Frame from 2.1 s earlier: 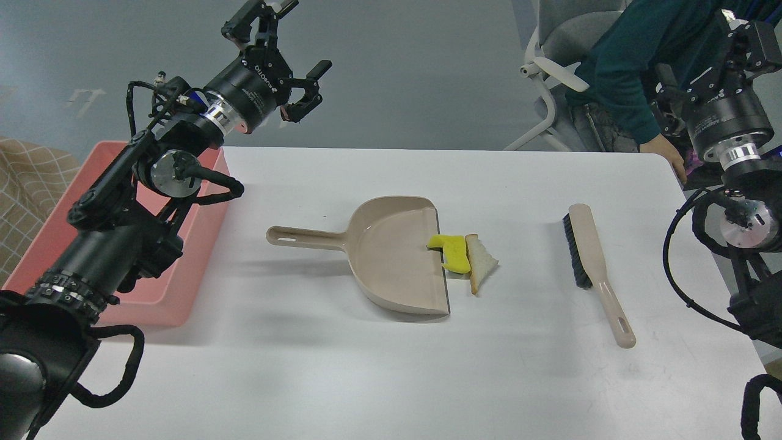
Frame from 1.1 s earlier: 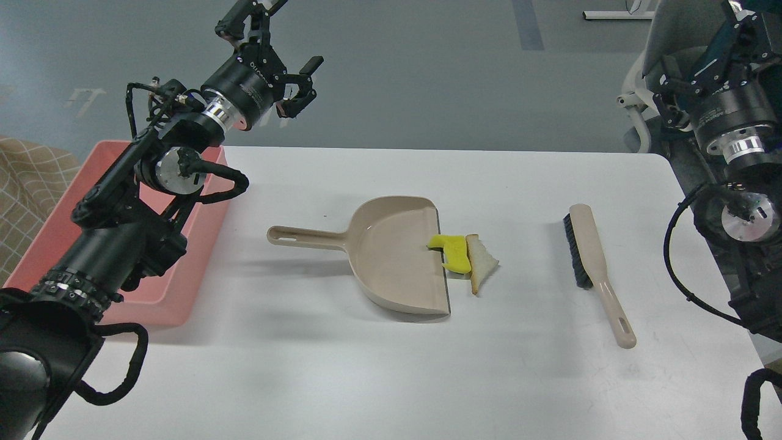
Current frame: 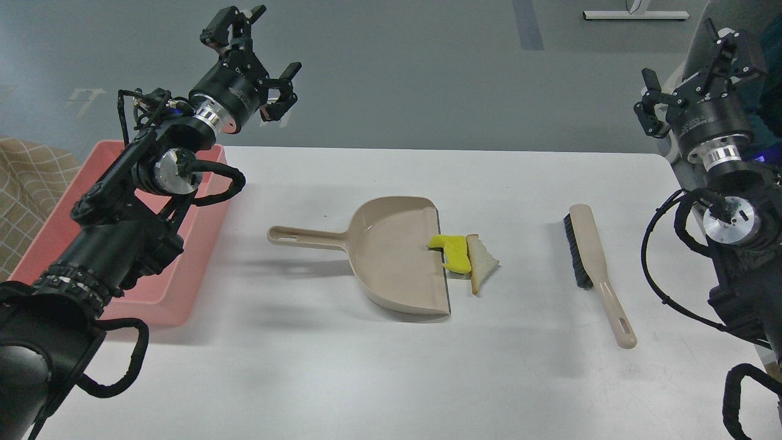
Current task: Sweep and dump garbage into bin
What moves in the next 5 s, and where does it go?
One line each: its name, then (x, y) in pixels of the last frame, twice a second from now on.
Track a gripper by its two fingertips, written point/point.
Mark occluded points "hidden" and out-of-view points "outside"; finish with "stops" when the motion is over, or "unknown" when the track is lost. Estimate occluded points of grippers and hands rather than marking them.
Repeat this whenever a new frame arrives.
robot's left gripper: (263, 11)/(296, 62) (274, 6)/(307, 59) (287, 31)/(300, 85) (305, 156)/(292, 186) (318, 212)/(301, 238) (299, 227)/(284, 255) (293, 236)/(280, 266) (291, 222)/(279, 249) (295, 225)/(292, 231) (297, 226)/(297, 226) (293, 211)/(293, 211)
robot's right gripper: (711, 22)/(651, 67) (707, 21)/(646, 66) (711, 16)/(650, 62) (706, 21)/(646, 66) (707, 27)/(647, 71) (706, 28)/(647, 72) (708, 29)/(648, 73) (707, 28)/(648, 73) (707, 31)/(648, 75) (707, 30)/(648, 74) (685, 36)/(636, 84)

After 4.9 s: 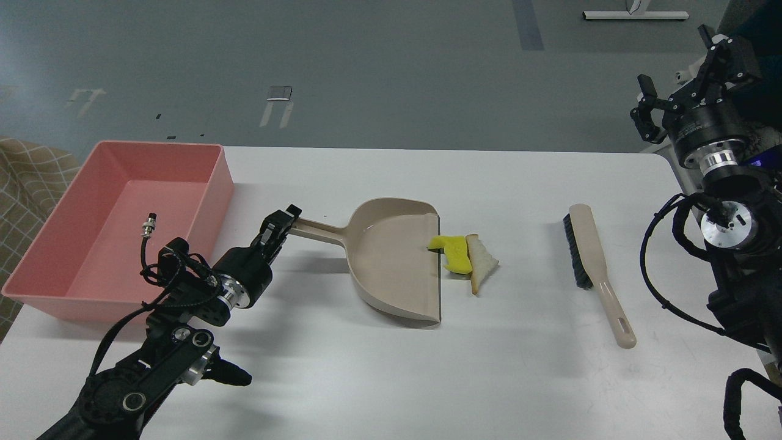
beige dustpan: (381, 255) (379, 252) (379, 252) (380, 252) (381, 252) (381, 252) (381, 252) (383, 253) (386, 255) (379, 232) (369, 200)
beige hand brush: (595, 266) (595, 266) (595, 266) (595, 266) (595, 266) (594, 267) (590, 268) (581, 267) (503, 280) (510, 275) (574, 265)
yellow sponge piece: (453, 253) (453, 253) (453, 253) (453, 253) (453, 253) (453, 253) (453, 253) (452, 253) (443, 249) (395, 231) (378, 196)
triangular bread slice: (481, 263) (481, 263) (481, 263) (481, 263) (481, 263) (481, 263) (481, 263) (480, 263) (468, 263) (431, 241) (412, 207)
robot's right gripper: (702, 29)/(645, 75) (637, 109)/(636, 155) (663, 231)/(700, 254) (621, 271)/(659, 289) (587, 277)/(622, 293) (588, 287)/(606, 294) (592, 299)/(593, 299) (586, 294)/(586, 294) (493, 312)/(493, 312) (432, 297)/(432, 297) (505, 259)/(505, 259)

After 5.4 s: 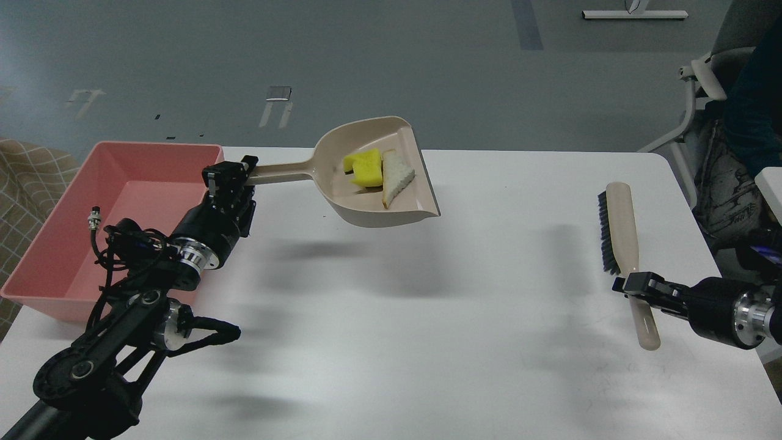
beige dustpan: (360, 172) (220, 105) (103, 126) (53, 110) (22, 68) (225, 117) (351, 179) (395, 209) (407, 236) (411, 252) (404, 257)
beige hand brush: (627, 257) (624, 266) (611, 266) (606, 265) (604, 264) (604, 263) (605, 265) (604, 266) (604, 266) (603, 268) (599, 272)
yellow sponge piece: (364, 167) (217, 99) (101, 121) (119, 162) (181, 197) stops
triangular bread slice: (396, 178) (253, 111) (139, 134) (131, 188) (156, 241) stops
robot's left gripper: (249, 160)/(249, 160) (80, 88)/(80, 88) outside outside outside (188, 55)/(188, 55) (322, 141)/(322, 141) (302, 161)/(302, 161) (317, 177)/(317, 177) (327, 191)/(327, 191) (325, 186)/(313, 215)
robot's right gripper: (621, 291)/(621, 291) (619, 299)/(619, 299) (604, 298)/(604, 298) (597, 297)/(597, 297) (597, 296)/(597, 296) (597, 295)/(597, 295) (600, 298)/(600, 298) (597, 298)/(597, 298) (597, 298)/(597, 298) (596, 300)/(596, 300) (588, 305)/(588, 305)

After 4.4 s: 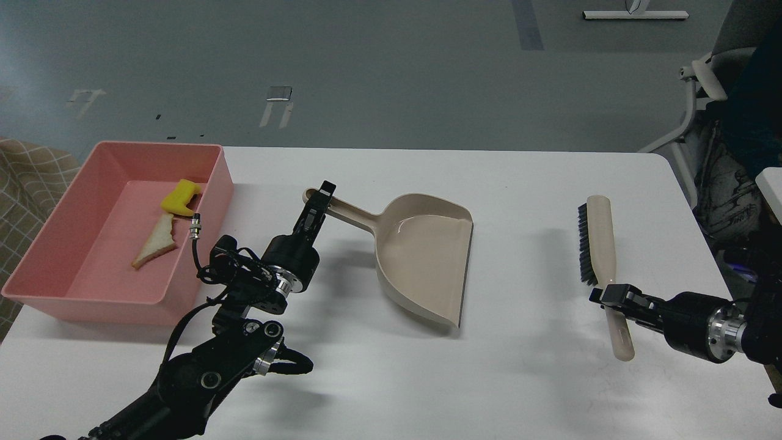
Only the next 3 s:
beige hand brush: (604, 268) (600, 271) (593, 277) (587, 283) stops
robot's left gripper: (328, 190)/(328, 190) (324, 186)/(313, 215) (320, 206)/(305, 233) (312, 229)/(297, 254) (291, 242)/(276, 266) (227, 63)/(242, 107) outside
robot's right gripper: (596, 300)/(596, 300) (591, 304)/(591, 304) (583, 307)/(583, 307) (576, 299)/(605, 321) (617, 296)/(650, 323) (699, 112)/(695, 162) outside

